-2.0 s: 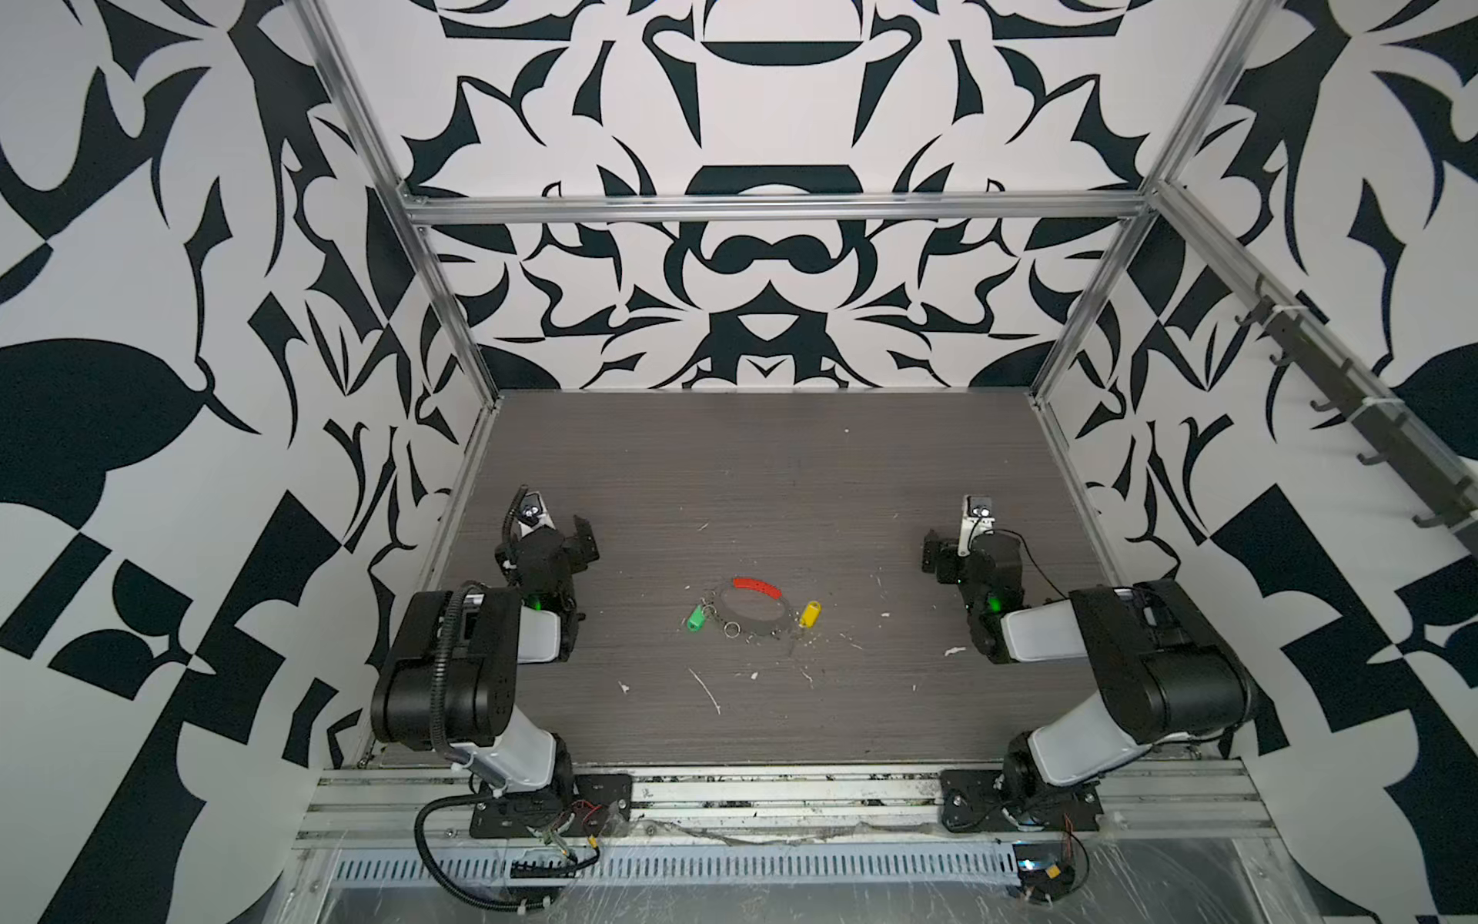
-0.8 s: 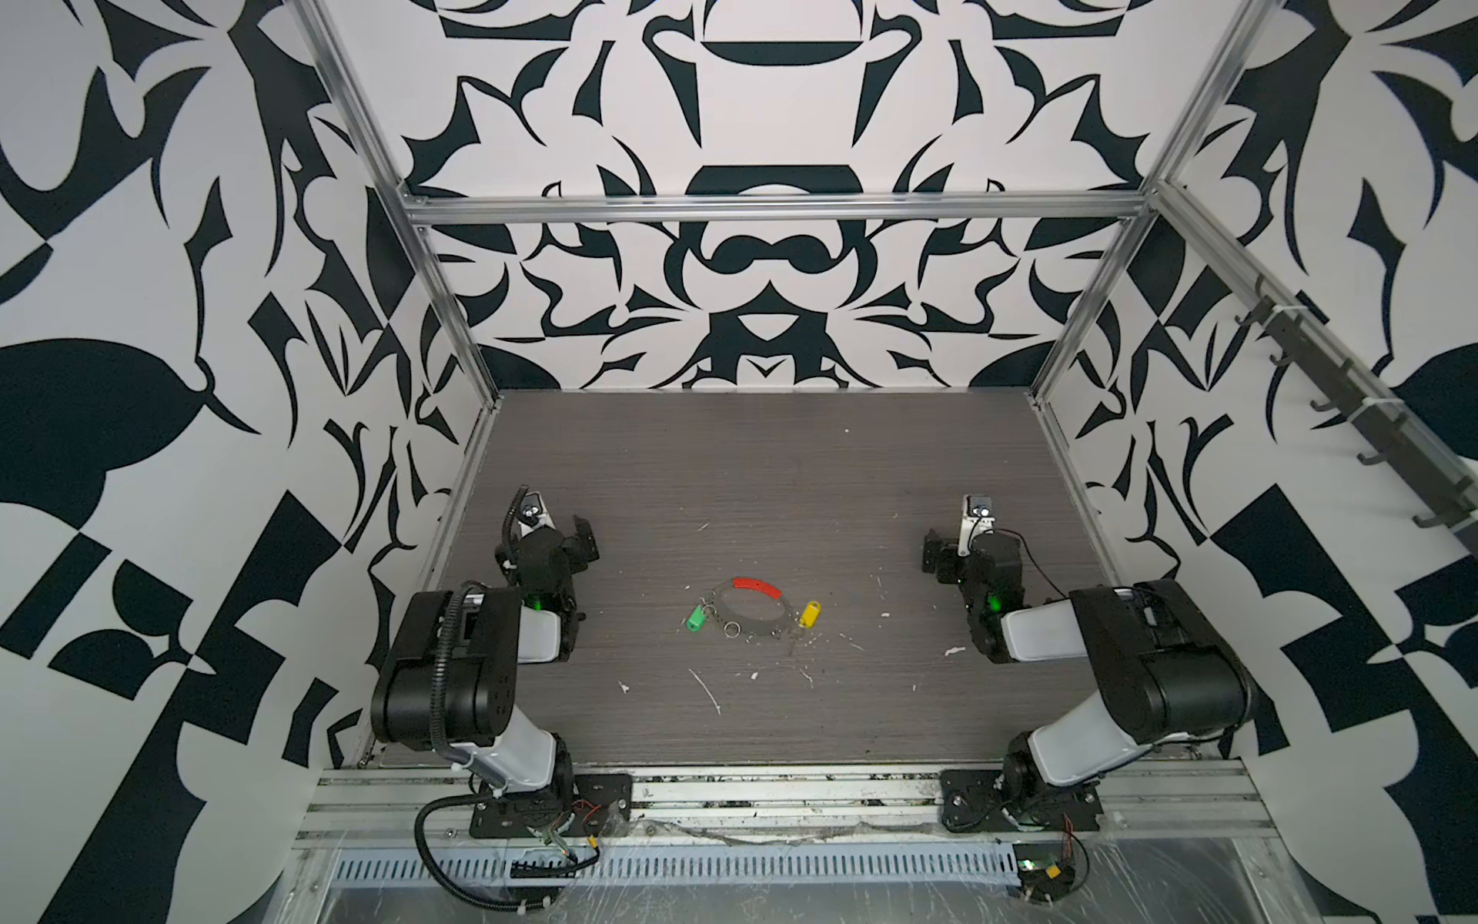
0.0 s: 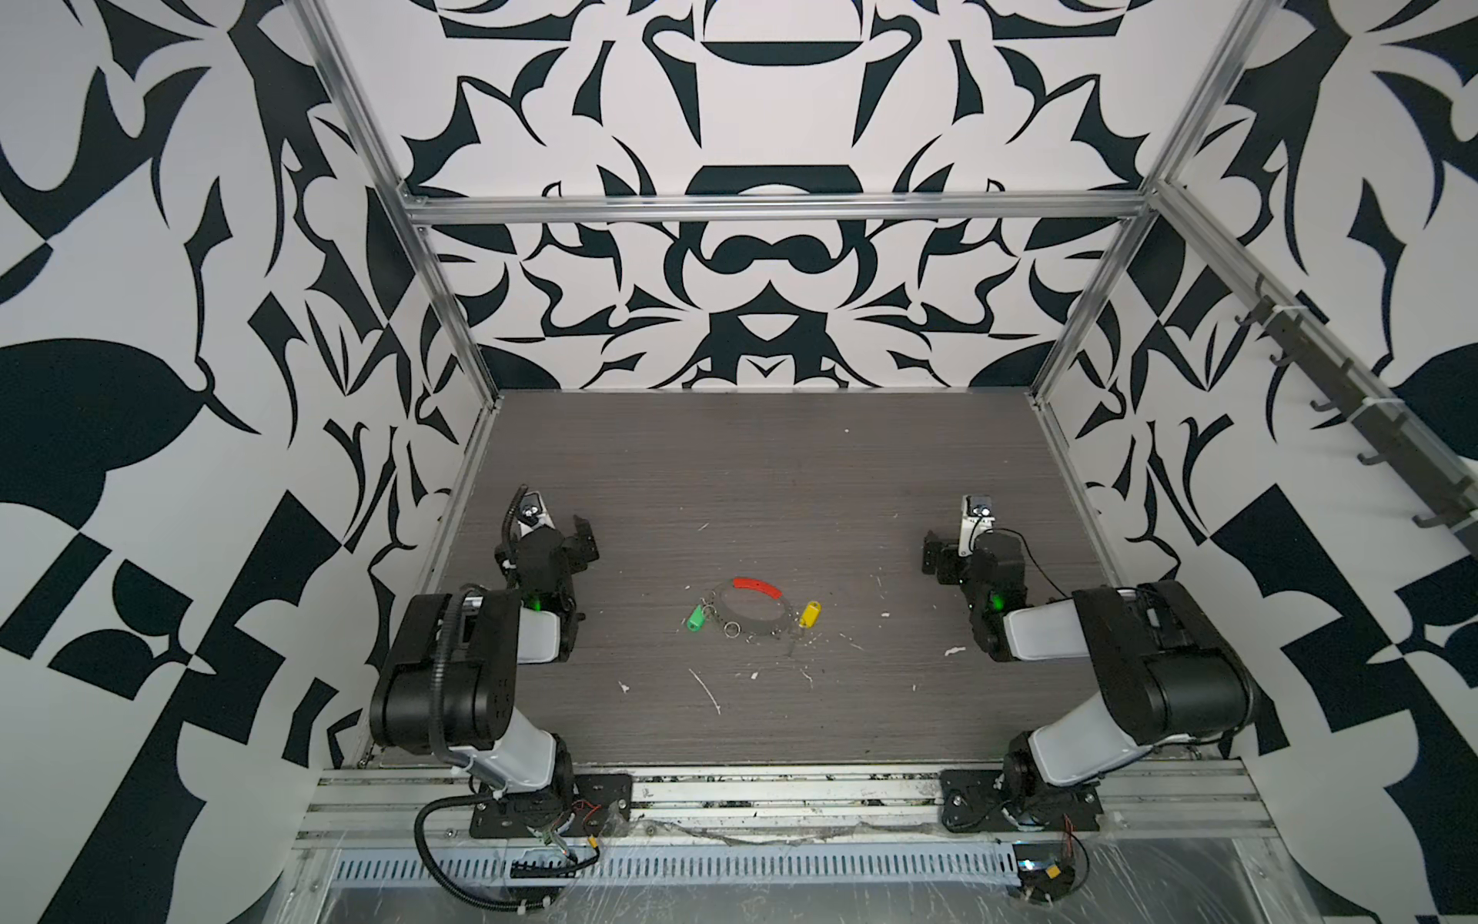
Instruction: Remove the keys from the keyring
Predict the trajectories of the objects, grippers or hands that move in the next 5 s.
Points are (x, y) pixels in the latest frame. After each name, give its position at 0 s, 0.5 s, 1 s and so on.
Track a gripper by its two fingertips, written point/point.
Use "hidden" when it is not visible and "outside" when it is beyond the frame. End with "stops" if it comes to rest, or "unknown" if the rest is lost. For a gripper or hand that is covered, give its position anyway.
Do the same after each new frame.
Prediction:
large metal keyring with red grip: (751, 608) (751, 608) (751, 608) (751, 608) (751, 608) (751, 608) (751, 608) (747, 606) (754, 603) (786, 603) (788, 593)
key with green tag: (697, 617) (697, 617) (697, 617) (697, 617) (697, 617) (697, 617) (697, 617) (694, 615) (720, 616) (800, 627) (785, 622)
robot's left gripper: (514, 535)/(571, 518) (497, 499)/(549, 467) (531, 525)/(538, 475) (619, 502)/(652, 463) (678, 552)/(724, 534) (698, 550)/(734, 537) (698, 553)/(735, 540) (698, 550)/(735, 538) (682, 545)/(723, 536) (726, 532)/(748, 539) (760, 544)/(767, 554)
robot's right gripper: (932, 534)/(988, 535) (939, 502)/(1000, 508) (923, 493)/(970, 520) (824, 555)/(872, 559) (788, 606)/(811, 596) (791, 612)/(804, 605) (790, 612)/(797, 608) (793, 611)/(793, 611) (774, 592)/(774, 592) (784, 565)/(784, 565) (793, 559)/(793, 559)

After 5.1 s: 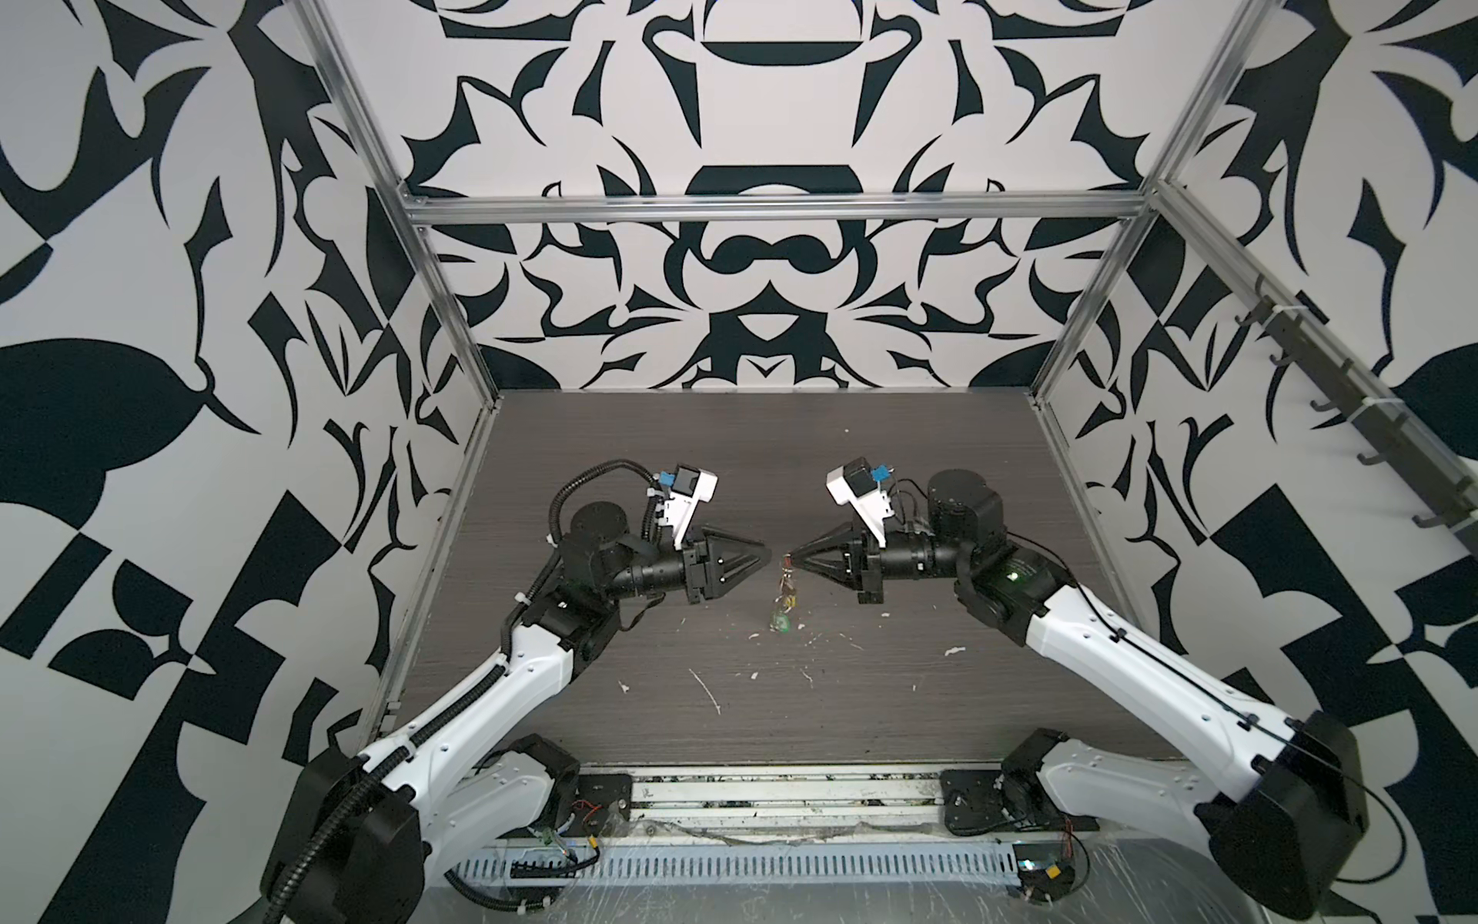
large metal keyring with red grip: (787, 591) (769, 591) (780, 589) (770, 586) (771, 578) (771, 562) (771, 554) (770, 553) (769, 552) (781, 570) (797, 599)
key with yellow tag: (785, 598) (767, 608) (777, 593) (776, 600) (779, 584) (771, 561) (768, 549) (771, 547) (773, 546) (780, 561) (798, 586)
key with green tag: (781, 621) (748, 617) (778, 619) (748, 611) (753, 612) (751, 593) (752, 587) (754, 592) (757, 597) (776, 610) (792, 647)
robot's left gripper: (762, 546)/(769, 555) (770, 549)/(773, 555) (772, 546)/(776, 554) (774, 549)/(777, 555) (780, 555)/(780, 555) (778, 538)/(778, 538) (767, 515)/(768, 516) (768, 516)/(768, 517) (766, 518)/(766, 518) (755, 520)/(763, 537) (767, 544)/(773, 561)
robot's right gripper: (792, 559)/(792, 559) (787, 560)/(787, 559) (786, 559)/(786, 559) (785, 555)/(785, 554) (784, 550)/(784, 550) (790, 533)/(794, 521) (807, 517)/(821, 496) (779, 517)/(779, 506) (774, 516)/(774, 516) (785, 539)/(785, 539) (800, 562)/(800, 561)

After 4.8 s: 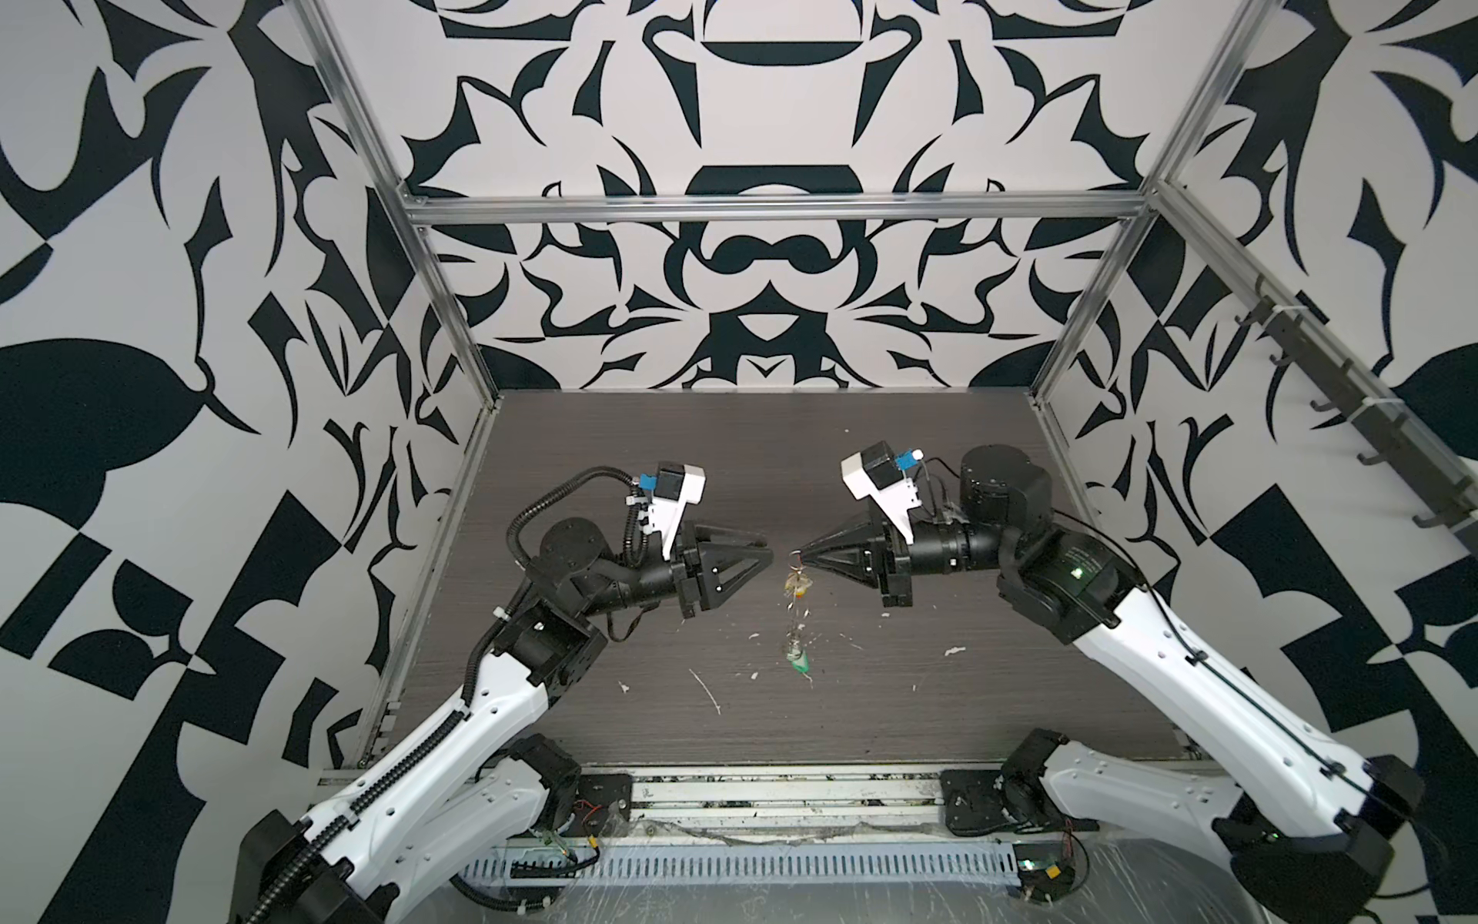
large metal keyring with red grip: (799, 601) (792, 596) (789, 599) (786, 592) (780, 577) (768, 558) (767, 557) (777, 570) (778, 593) (789, 611) (791, 614)
key with yellow tag: (797, 584) (799, 589) (794, 589) (788, 581) (774, 564) (763, 551) (768, 553) (782, 562) (787, 582) stops
key with green tag: (799, 661) (778, 619) (773, 621) (777, 623) (774, 618) (754, 598) (751, 596) (762, 611) (764, 616) (794, 650) (797, 649)
robot's left gripper: (764, 539)/(771, 556) (778, 555)/(781, 571) (783, 563)/(785, 574) (784, 566)/(784, 567) (769, 541)/(769, 542) (764, 527)/(764, 528) (762, 523)/(762, 523) (745, 527)/(755, 550) (762, 544)/(771, 567) (775, 556)/(780, 567) (779, 560)/(783, 570)
robot's right gripper: (802, 556)/(802, 555) (797, 562)/(797, 562) (793, 561)/(793, 561) (789, 560)/(790, 551) (788, 535)/(791, 513) (775, 515)/(775, 504) (770, 514)/(770, 514) (780, 533)/(780, 533) (789, 556)/(789, 556) stops

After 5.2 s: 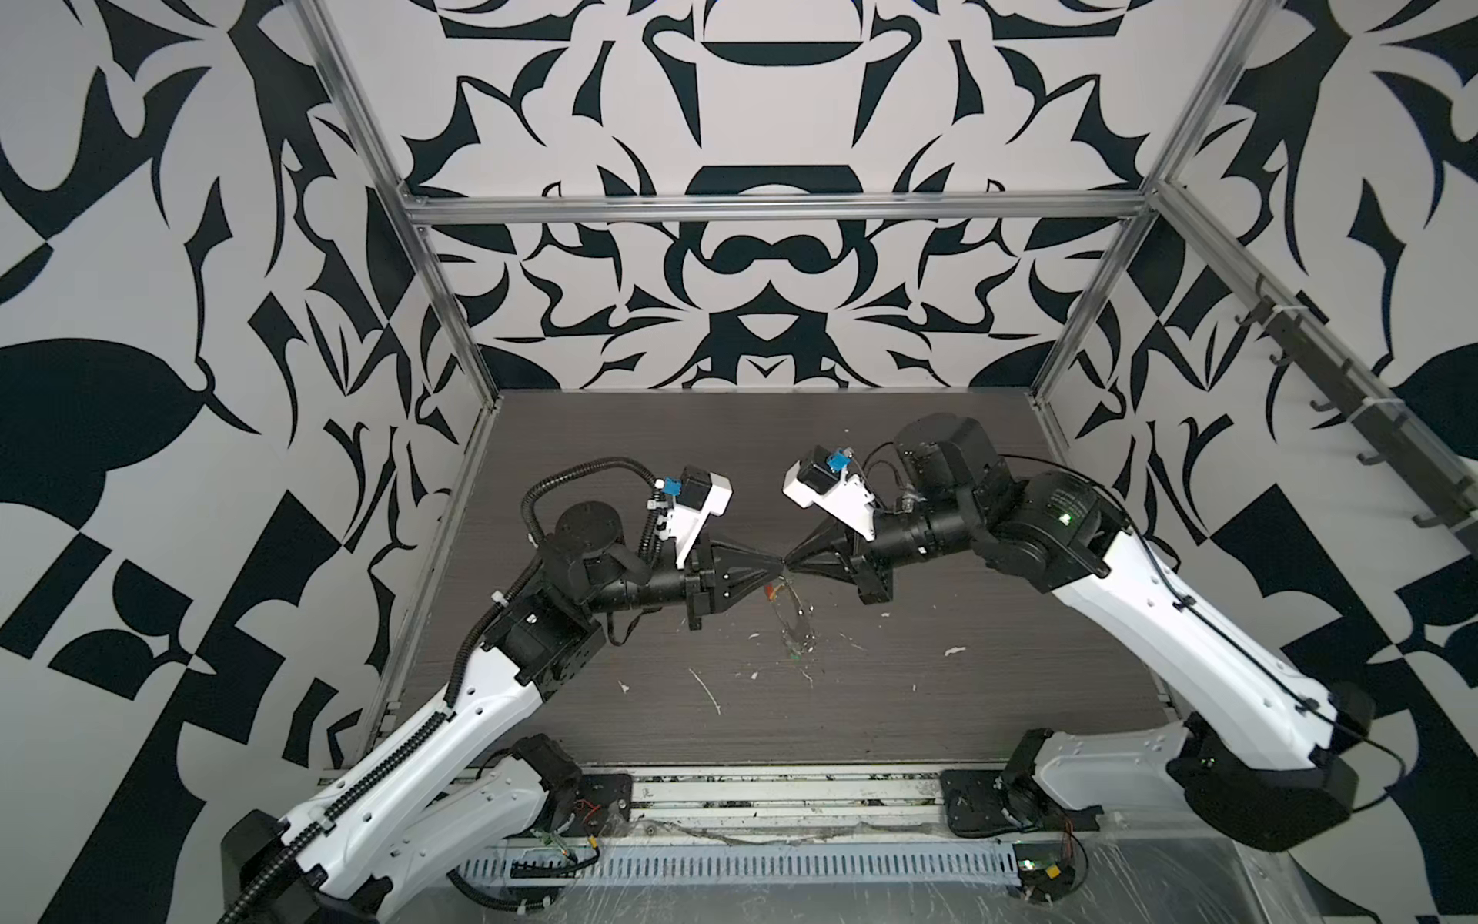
large metal keyring with red grip: (790, 614) (778, 591) (779, 569) (765, 554) (763, 563) (771, 578) (778, 594) (787, 605) (782, 586) (769, 554) (767, 554)
key with yellow tag: (776, 587) (778, 582) (774, 556) (772, 550) (763, 559) (771, 572) (778, 584) (782, 590) (770, 570) (758, 545) (759, 543)
key with green tag: (794, 644) (785, 614) (779, 607) (753, 589) (746, 595) (751, 608) (757, 622) (771, 638) (774, 623) (754, 584) (757, 591)
robot's left gripper: (780, 564)/(782, 569) (777, 554)/(778, 555) (765, 524)/(766, 525) (765, 518)/(765, 519) (756, 512)/(765, 539) (767, 547)/(774, 565) (774, 557)/(780, 571) (778, 565)/(780, 571) (769, 552)/(769, 553) (753, 525)/(753, 526) (756, 522)/(756, 523)
robot's right gripper: (787, 566)/(787, 566) (786, 561)/(792, 536) (776, 540)/(784, 515) (774, 517)/(776, 510) (775, 524)/(776, 523) (781, 559)/(781, 559) (784, 565)/(784, 564) (782, 566)/(782, 566) (770, 569)/(777, 542) (803, 522)/(821, 495) (763, 544)/(779, 517)

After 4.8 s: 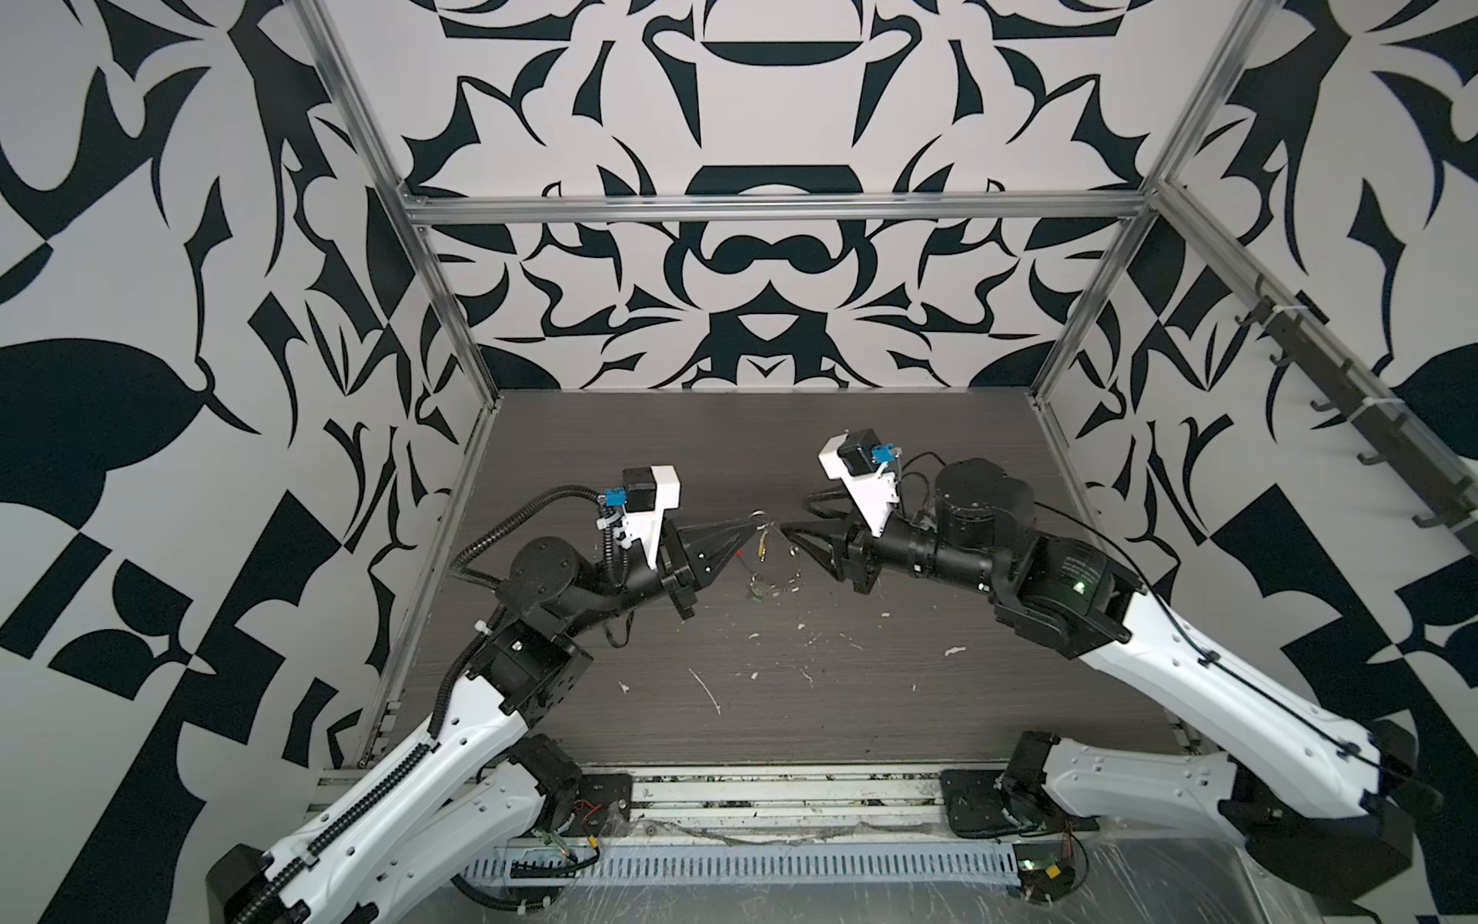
large metal keyring with red grip: (771, 554) (761, 554) (766, 564) (764, 568) (765, 575) (767, 574) (767, 578) (769, 587) (767, 589) (780, 580) (781, 605)
key with yellow tag: (762, 545) (756, 539) (754, 554) (765, 559) (767, 564) (764, 570) (770, 571) (777, 584) (771, 581) (775, 585) (781, 591)
key with green tag: (755, 584) (760, 602) (760, 609) (756, 609) (758, 623) (760, 617) (762, 620) (768, 625) (762, 628) (788, 619) (781, 657)
robot's left gripper: (754, 523)/(755, 524) (755, 521)/(755, 521) (757, 528)/(757, 529) (759, 536)/(760, 537) (766, 546)/(766, 547) (766, 546)/(766, 547) (765, 548)/(765, 549) (765, 554)/(765, 554) (766, 555)/(766, 556) (759, 545)/(764, 571) (771, 544)/(776, 563)
robot's right gripper: (782, 529)/(799, 504) (763, 541)/(780, 514) (795, 547)/(809, 519) (772, 573)/(783, 541) (768, 567)/(773, 551) (772, 562)/(772, 561) (781, 580)/(790, 549) (779, 564)/(785, 535) (772, 556)/(772, 555) (791, 541)/(791, 540) (786, 574)/(786, 573)

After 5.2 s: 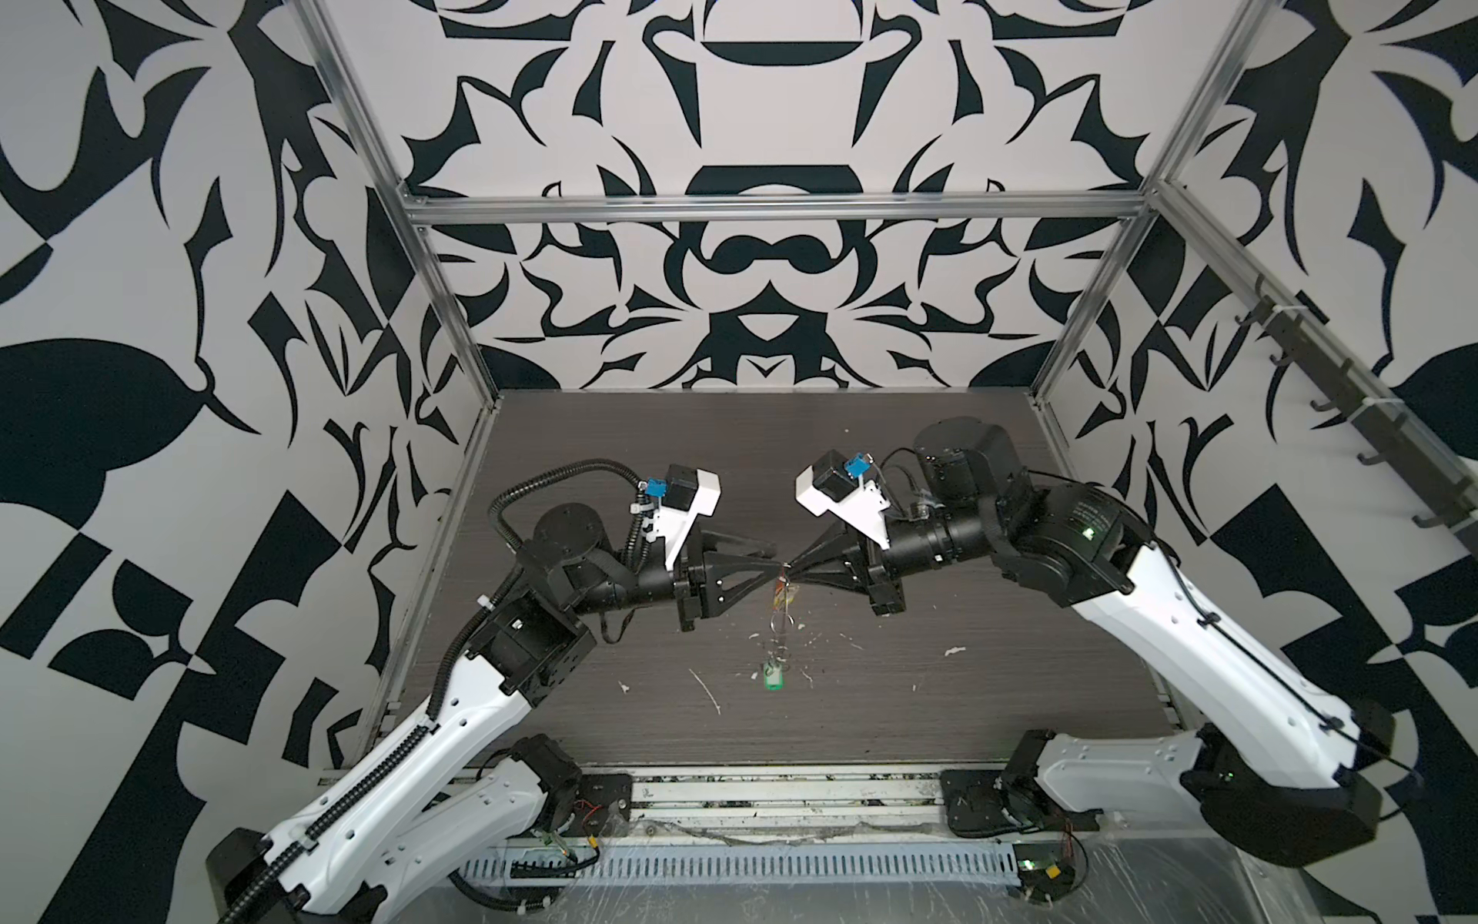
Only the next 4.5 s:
large metal keyring with red grip: (781, 619) (778, 603) (778, 584) (775, 578) (771, 577) (764, 579) (756, 577) (760, 594) stops
key with yellow tag: (783, 594) (783, 589) (785, 584) (772, 571) (769, 565) (770, 564) (759, 575) (769, 578) (780, 589) (790, 591)
key with green tag: (774, 677) (767, 631) (776, 610) (769, 610) (771, 626) (762, 637) (750, 625) (775, 649) (769, 621) (769, 633)
robot's left gripper: (775, 550)/(779, 568) (783, 567)/(783, 568) (776, 549)/(776, 549) (763, 533)/(763, 534) (763, 535)/(764, 536) (764, 535)/(764, 535) (764, 535)/(764, 536) (759, 546)/(759, 547) (762, 565)/(762, 566) (763, 576)/(763, 577)
robot's right gripper: (788, 576)/(788, 575) (788, 573)/(788, 573) (802, 559)/(808, 529) (795, 558)/(806, 526) (781, 574)/(787, 540) (764, 577)/(768, 556) (755, 566)/(756, 563) (772, 570)/(772, 567) (783, 575)/(783, 573) (791, 582)/(790, 580)

